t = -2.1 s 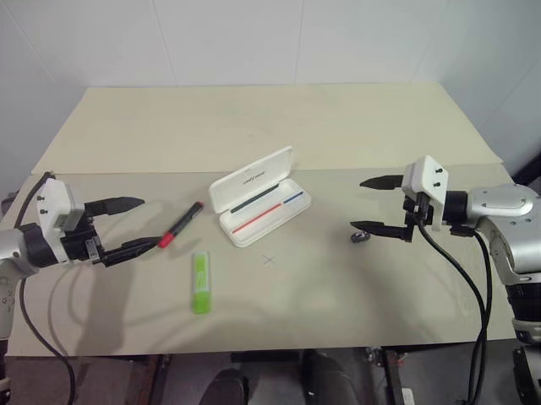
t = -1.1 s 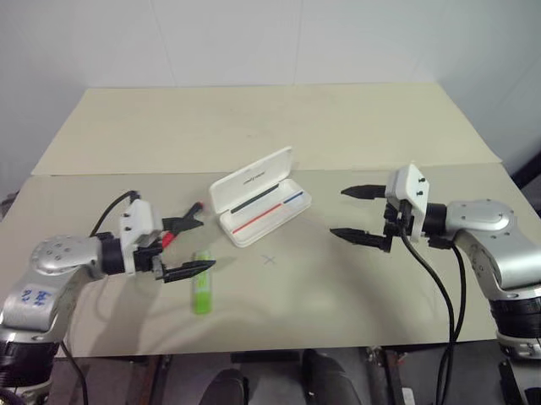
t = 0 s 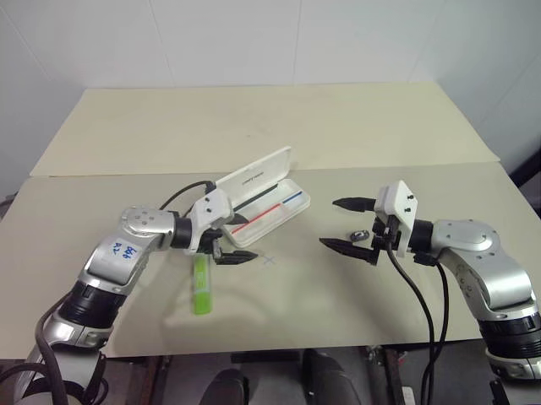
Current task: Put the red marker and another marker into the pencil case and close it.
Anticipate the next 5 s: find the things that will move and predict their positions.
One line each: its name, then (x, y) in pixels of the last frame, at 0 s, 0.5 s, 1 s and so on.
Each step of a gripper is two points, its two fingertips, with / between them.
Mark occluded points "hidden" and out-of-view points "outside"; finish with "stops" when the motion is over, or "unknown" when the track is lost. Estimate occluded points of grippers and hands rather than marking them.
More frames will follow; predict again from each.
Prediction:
white pencil case: (260, 198) (260, 198) (258, 197) (263, 197) (262, 203) (267, 217) (270, 237) stops
left gripper: (249, 221)/(258, 256) (254, 225)/(264, 256) (254, 234)/(260, 252) (252, 235)/(256, 244) (241, 240)/(244, 247) (240, 251)/(242, 258) (242, 270)/(243, 278) (244, 268)/(245, 275) (246, 266)/(246, 277) (250, 261)/(247, 289) (256, 256)/(251, 295)
right gripper: (332, 202)/(319, 239) (331, 204)/(319, 240) (334, 204)/(320, 240) (335, 203)/(321, 239) (339, 206)/(325, 242) (350, 223)/(337, 258) (363, 241)/(349, 277) (365, 239)/(350, 274) (366, 237)/(351, 271) (365, 235)/(350, 269) (363, 235)/(347, 268)

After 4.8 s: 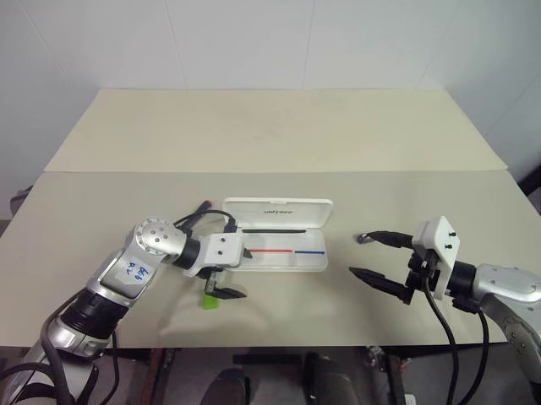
red and black marker: (188, 223) (188, 223) (188, 223) (188, 223) (188, 223) (183, 224) (182, 225) (181, 224) (180, 223) (180, 221) (178, 211)
left gripper: (253, 257)/(247, 296) (261, 253)/(256, 293) (272, 249)/(268, 293) (281, 217)/(285, 265) (258, 154)/(276, 202) (179, 167)/(209, 201) (159, 208)/(181, 231) (160, 213)/(180, 232) (160, 219)/(180, 234) (164, 222)/(180, 232) (168, 213)/(180, 221)
right gripper: (365, 235)/(349, 268) (365, 232)/(347, 266) (364, 228)/(346, 262) (364, 224)/(347, 257) (366, 216)/(350, 250) (342, 198)/(329, 239) (312, 193)/(305, 240) (308, 195)/(300, 240) (304, 196)/(295, 241) stops

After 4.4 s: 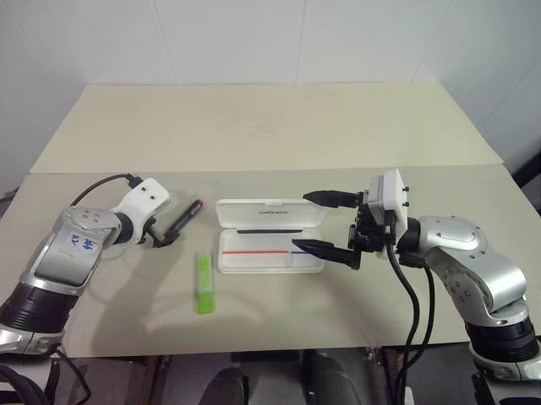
red and black marker: (180, 223) (178, 213) (176, 204) (195, 192) (224, 192) (252, 192) (264, 225) (269, 236) (273, 232) (278, 230) (276, 236)
left gripper: (163, 224)/(180, 235) (167, 215)/(180, 223) (171, 207)/(179, 212) (188, 195)/(195, 202) (213, 193)/(219, 203) (238, 191)/(243, 204) (249, 222)/(251, 235) (255, 232)/(257, 242) (260, 229)/(263, 237) (264, 226)/(266, 236) (267, 219)/(268, 248)
right gripper: (303, 197)/(292, 240) (305, 196)/(294, 240) (307, 195)/(295, 239) (317, 198)/(303, 240) (329, 204)/(314, 244) (341, 210)/(325, 247) (344, 212)/(327, 247) stops

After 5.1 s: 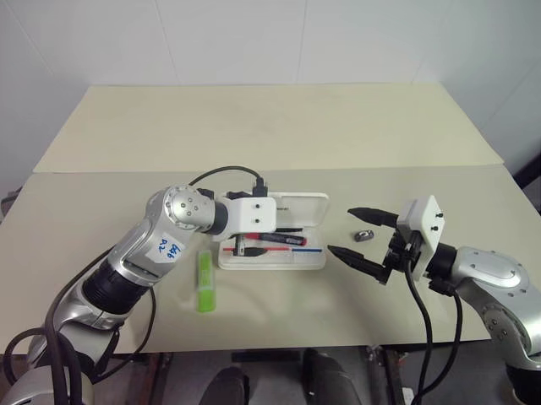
left gripper: (268, 218)/(268, 251) (275, 218)/(276, 256) (267, 197)/(274, 240) (260, 175)/(273, 223) (226, 180)/(245, 222) (195, 208)/(219, 243) (163, 236)/(194, 265) (160, 255)/(194, 277) (174, 265)/(208, 283) (186, 269)/(221, 285) (194, 273)/(220, 283)
right gripper: (347, 211)/(327, 246) (348, 210)/(329, 246) (350, 206)/(331, 242) (352, 202)/(333, 239) (346, 210)/(331, 247) (332, 219)/(323, 259) (317, 228)/(314, 272) (311, 230)/(311, 275) (309, 235)/(309, 278) stops

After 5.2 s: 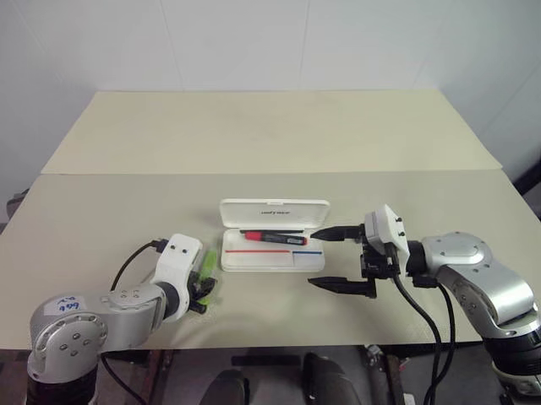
green highlighter: (206, 278) (200, 277) (151, 240) (187, 164) (262, 189) (281, 217) (283, 241) (279, 256) (273, 257) stops
left gripper: (198, 275)/(216, 280) (188, 276)/(205, 282) (141, 239)/(158, 245) (182, 158)/(197, 172) (260, 181)/(265, 201) (279, 209)/(281, 229) (281, 233)/(283, 251) (276, 248)/(278, 265) (271, 249)/(272, 266) (275, 244)/(277, 269) (281, 235)/(285, 274)
right gripper: (310, 235)/(307, 279) (311, 233)/(308, 277) (312, 231)/(309, 275) (317, 230)/(311, 271) (326, 235)/(316, 276) (336, 236)/(323, 276) stops

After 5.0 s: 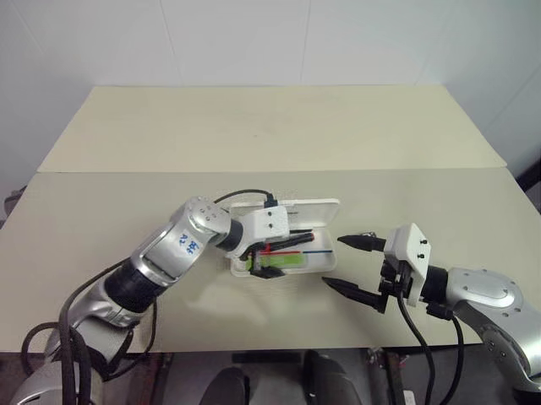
white pencil case: (282, 239) (282, 238) (282, 237) (280, 231) (276, 222) (272, 224) (270, 224) (270, 224) (270, 224) (267, 224) (263, 224)
red and black marker: (282, 244) (282, 243) (282, 242) (279, 238) (275, 231) (273, 234) (270, 226) (269, 225) (269, 225) (267, 225) (264, 225)
green highlighter: (275, 261) (274, 261) (272, 261) (264, 256) (251, 246) (255, 251) (255, 247) (255, 247) (255, 247) (253, 248) (249, 248)
left gripper: (281, 235)/(285, 274) (286, 232)/(290, 269) (291, 228)/(295, 263) (298, 222)/(302, 259) (308, 213)/(314, 254) (303, 214)/(309, 256) (297, 219)/(303, 261) (284, 216)/(295, 259) (255, 199)/(265, 247) (238, 197)/(247, 244) (238, 203)/(245, 249)
right gripper: (336, 239)/(321, 278) (337, 238)/(321, 277) (337, 237)/(321, 276) (339, 236)/(323, 275) (341, 235)/(325, 273) (341, 229)/(325, 267) (342, 227)/(326, 265) (344, 228)/(330, 266) (349, 222)/(335, 261) (356, 215)/(348, 253) (362, 212)/(362, 248)

